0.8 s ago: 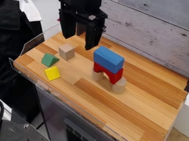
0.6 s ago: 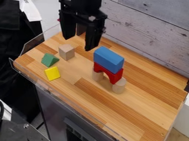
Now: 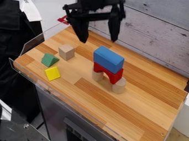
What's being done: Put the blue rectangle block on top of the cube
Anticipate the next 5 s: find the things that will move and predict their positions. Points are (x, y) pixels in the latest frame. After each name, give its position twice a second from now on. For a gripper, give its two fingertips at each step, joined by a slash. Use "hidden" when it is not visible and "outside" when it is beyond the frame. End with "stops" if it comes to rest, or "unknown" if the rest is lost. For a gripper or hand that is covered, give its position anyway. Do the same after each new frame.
blue rectangular block: (109, 59) (109, 59) (109, 59) (109, 59) (108, 60) (106, 58) (89, 39) (66, 30) (60, 28) (62, 33) (63, 37)
black robot gripper: (84, 42)/(114, 41) (94, 47)/(121, 37) (100, 57)/(123, 44) (104, 64)/(124, 52) (105, 67)/(121, 56) (103, 67)/(116, 58) (87, 47)/(99, 39) (63, 38)/(75, 30) (57, 37)/(69, 29) (59, 41)/(71, 34) (60, 45)/(71, 37)

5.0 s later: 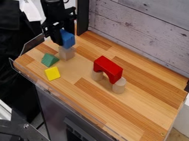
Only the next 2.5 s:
blue rectangular block: (63, 37) (63, 41) (64, 44) stops
black robot gripper: (60, 45)/(71, 37) (60, 48)/(72, 40) (60, 53)/(75, 43) (60, 45)/(79, 36) (60, 30)/(84, 22) (60, 17)/(87, 10)

